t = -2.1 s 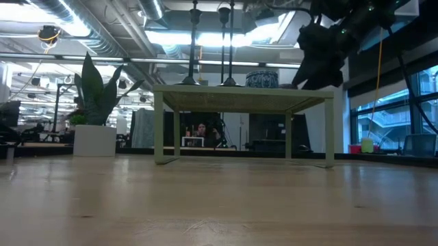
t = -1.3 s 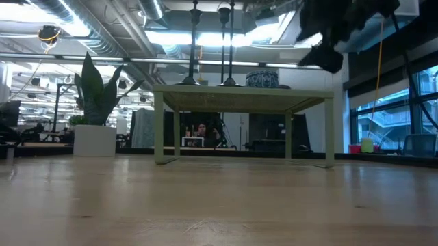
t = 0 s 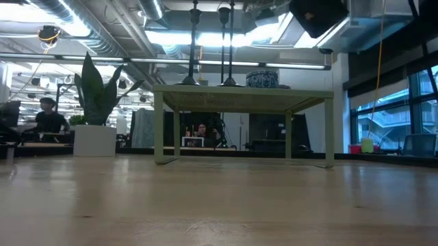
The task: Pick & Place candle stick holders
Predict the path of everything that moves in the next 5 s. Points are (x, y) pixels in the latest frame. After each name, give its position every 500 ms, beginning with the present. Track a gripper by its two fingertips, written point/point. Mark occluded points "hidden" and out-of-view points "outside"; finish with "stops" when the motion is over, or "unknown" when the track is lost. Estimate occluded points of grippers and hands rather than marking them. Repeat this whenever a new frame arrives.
robot's right gripper: outside/(306, 8) outside/(384, 13) outside outside outside outside outside outside/(426, 69) outside outside outside

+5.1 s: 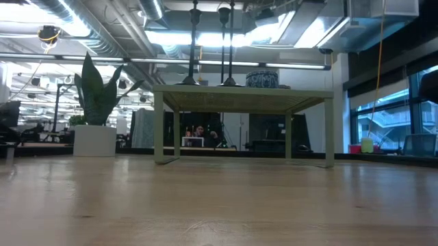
red patterned round tin: hidden hidden (402, 54) (355, 32) (318, 46) (299, 63) (298, 68) (297, 73) (296, 77) stops
robot's right gripper: outside outside (431, 57)/(368, 64) (380, 33)/(344, 36) (324, 57)/(305, 50) (307, 75)/(297, 70) (316, 79)/(303, 75) (309, 80)/(293, 77) (306, 83)/(293, 82) stops

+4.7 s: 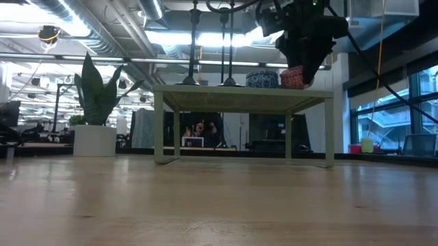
robot's right gripper: (305, 83)/(293, 83) (305, 84)/(295, 82) (305, 84)/(294, 82) (303, 69)/(295, 67) (324, 34)/(323, 34) (334, 80)/(332, 78) (318, 72)/(318, 72) (322, 87)/(322, 87) (309, 84)/(309, 84) (317, 53)/(317, 53) (330, 25)/(330, 25)

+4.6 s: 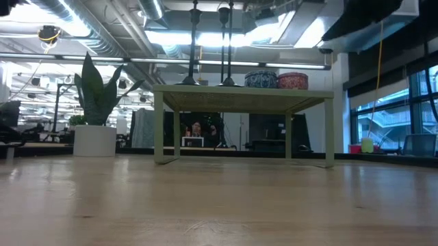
robot's left gripper: outside outside outside outside outside outside outside (105, 10)/outside stops
robot's right gripper: (321, 42)/(321, 42) (330, 25)/(330, 25) (341, 16)/(340, 16) (357, 11)/(357, 12) (361, 18)/(361, 18) (357, 25)/(356, 25) (356, 30)/(356, 30) (356, 31)/(355, 31) (354, 46)/(353, 46) stops

